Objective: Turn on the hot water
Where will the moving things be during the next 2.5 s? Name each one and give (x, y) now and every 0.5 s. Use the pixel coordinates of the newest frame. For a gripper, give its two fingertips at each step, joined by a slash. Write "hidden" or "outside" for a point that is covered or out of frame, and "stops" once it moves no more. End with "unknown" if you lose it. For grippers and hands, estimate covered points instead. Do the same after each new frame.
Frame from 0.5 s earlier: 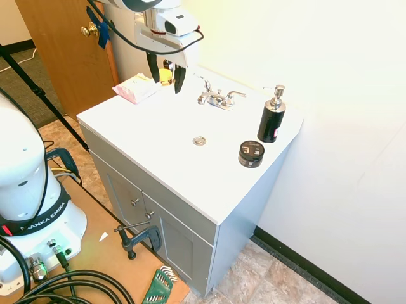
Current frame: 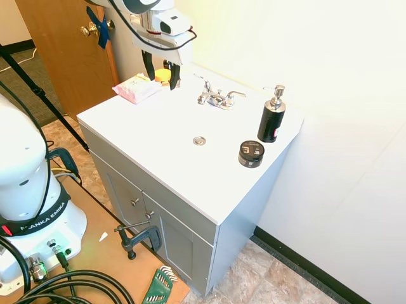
gripper: (173, 86)/(154, 77) (171, 68)/(155, 57) (180, 68)/(166, 58) (189, 66)/(175, 56) (199, 71)/(185, 61) (196, 79)/(183, 68)

